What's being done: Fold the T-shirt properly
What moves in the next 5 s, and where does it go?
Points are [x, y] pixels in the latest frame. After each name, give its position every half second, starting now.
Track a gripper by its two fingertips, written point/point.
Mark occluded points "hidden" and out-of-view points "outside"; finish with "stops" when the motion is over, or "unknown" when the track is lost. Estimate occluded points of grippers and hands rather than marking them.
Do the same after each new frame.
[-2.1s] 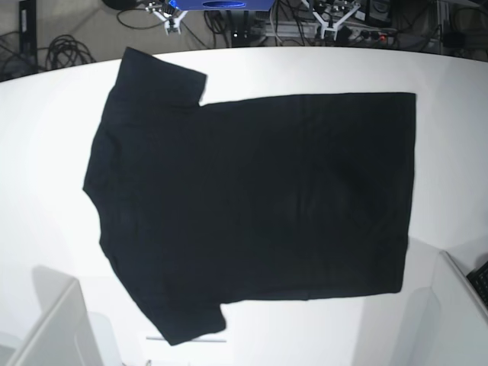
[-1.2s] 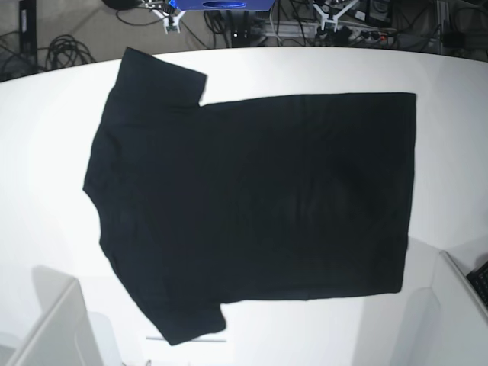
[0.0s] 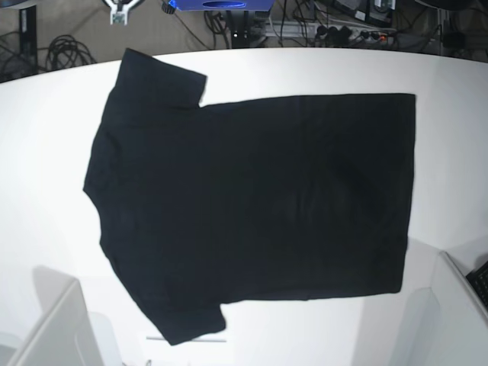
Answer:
black T-shirt: [241, 196] [241, 196] [241, 196] [241, 196] [241, 196] [241, 196] [241, 196] [241, 196] [241, 186] [242, 181] [244, 184]
robot's left gripper: outside [402, 43]/[401, 43] [408, 72]/[407, 72] [416, 84]/[391, 87] [429, 88]/[408, 94] [424, 84]/[406, 93] [422, 100]/[407, 111] [405, 107]/[405, 108] [405, 96]/[405, 97] [413, 89]/[412, 90] [413, 110]/[412, 111]
robot's right gripper: [129, 6]/[129, 6] [89, 61]/[89, 61] [105, 114]/[95, 108] [114, 114]/[100, 99] [130, 108]/[116, 95] [127, 94]/[127, 94] [128, 94]/[127, 93] [127, 93]/[127, 93] [125, 82]/[124, 81] [125, 77]/[124, 77] [121, 111]/[121, 111]

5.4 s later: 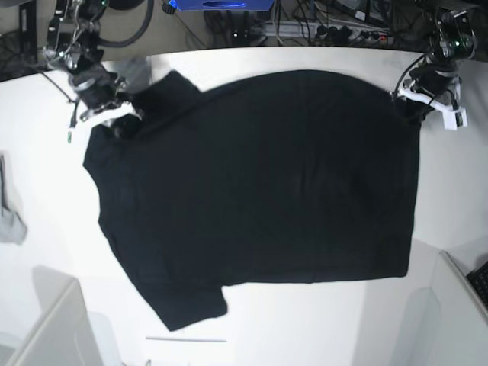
black T-shirt: [246, 185] [247, 197] [249, 205] [249, 212] [250, 214] stops
robot's left gripper: [410, 124]/[409, 124] [413, 142]/[412, 142] [415, 151]/[414, 151] [416, 164]/[416, 164] [423, 169]/[422, 169] [425, 177]/[424, 178] [440, 187]/[417, 198] [464, 135]/[448, 153] [443, 127]/[430, 146] [433, 143]/[420, 162] [420, 154]/[417, 157]
robot's right gripper: [126, 143]/[126, 142] [129, 165]/[129, 164] [129, 184]/[128, 184] [126, 201]/[126, 200] [138, 208]/[137, 208] [136, 209]/[135, 208] [118, 218]/[111, 210] [99, 184]/[90, 165] [111, 153]/[105, 133] [101, 158]/[96, 139] [100, 158]/[95, 144]

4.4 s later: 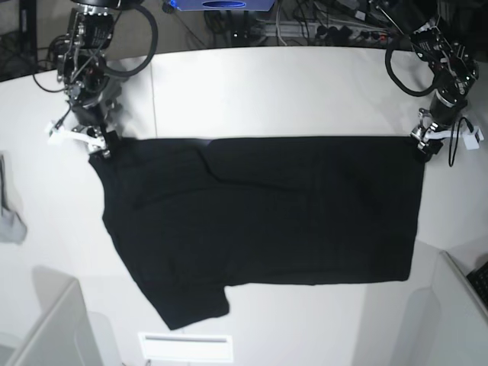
black T-shirt: [253, 215] [253, 215] [256, 211] [260, 185] [262, 163] [262, 153] [262, 142] stops
robot's left gripper: [433, 142]/[420, 161] [423, 152]/[415, 161] [424, 149]/[422, 150] [429, 123]/[428, 124] [434, 103]/[432, 104] [428, 79]/[427, 80] [429, 78]/[428, 79] [464, 79]/[441, 92] outside/[471, 155] [486, 177]/[473, 184] [484, 168]/[459, 180]
robot's right gripper: [101, 157]/[95, 137] [100, 162]/[95, 143] [96, 147]/[96, 146] [97, 122]/[96, 120] [96, 96]/[96, 95] [96, 78]/[95, 77] [96, 78]/[95, 77] [79, 94]/[72, 80] [76, 172]/[67, 159] [115, 242]/[103, 232] [144, 249]/[125, 239]

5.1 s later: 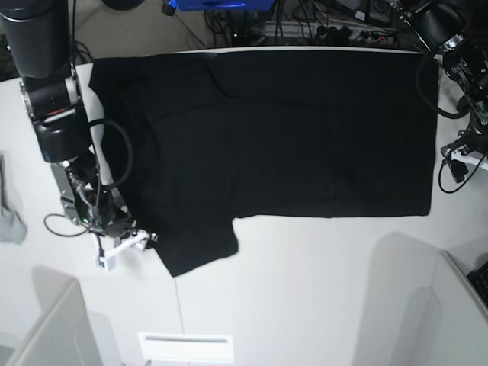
robot's left gripper: [486, 167]/[456, 182] [481, 167]/[452, 184] [463, 198]/[434, 213] [454, 198]/[427, 215] [442, 210]/[413, 224] [426, 215]/[420, 218] [425, 212]/[424, 212] [427, 220]/[426, 221] [426, 222]/[425, 222] [432, 204]/[431, 204] [444, 194]/[443, 194]
robot's right gripper: [149, 249]/[129, 240] [149, 243]/[141, 241] [154, 242]/[154, 242] [153, 242]/[153, 242] [153, 242]/[152, 242] [152, 242]/[152, 242] [151, 242]/[151, 242] [142, 248]/[141, 248] [152, 247]/[152, 247] [150, 246]/[149, 246] [136, 243]/[136, 243]

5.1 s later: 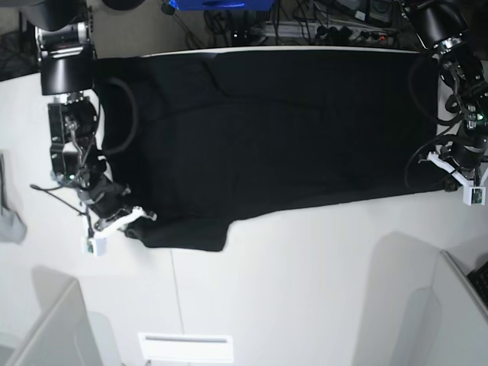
black T-shirt: [260, 136] [260, 132] [263, 124] [262, 115] [262, 110] [263, 106] [264, 103] stops
robot's left gripper: [447, 190]/[446, 190] [453, 180]/[451, 180] [449, 176]/[448, 176] [446, 162]/[445, 162] [453, 152]/[452, 152] [451, 140]/[450, 140] [449, 129]/[448, 129] [447, 116]/[446, 116] [447, 116]/[446, 115] [454, 116]/[440, 114] [467, 111]/[440, 112]
robot's right gripper: [137, 241]/[137, 241] [139, 227]/[138, 227] [118, 218]/[118, 218] [110, 199]/[110, 199] [104, 192]/[104, 192] [97, 168]/[97, 168] [91, 148]/[91, 147] [102, 119]/[102, 119] [104, 101]/[104, 101] [107, 101]/[101, 98] [114, 125]/[105, 120]

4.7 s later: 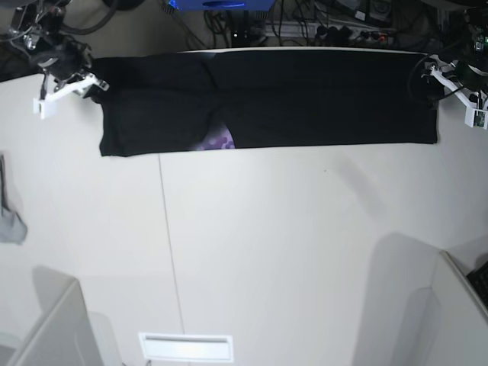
black T-shirt: [264, 100] [264, 100] [265, 113] [265, 143] [265, 158] [265, 158] [265, 159] [270, 158] [277, 157] [284, 156] [269, 156]
robot's left gripper: [464, 114]/[429, 108] [441, 115]/[441, 115] [418, 105]/[418, 105] [417, 154]/[417, 154] [455, 179]/[455, 179] [485, 137]/[468, 147] [441, 151]/[415, 163] [425, 162]/[414, 167] [439, 161]/[437, 161] [433, 160]/[431, 161] [388, 161]/[386, 161]
robot's right gripper: [103, 107]/[94, 101] [121, 128]/[121, 128] [115, 120]/[115, 120] [114, 164]/[114, 164] [107, 199]/[107, 199] [114, 169]/[114, 169] [118, 159]/[118, 159] [118, 159]/[118, 159] [124, 155]/[124, 155] stops

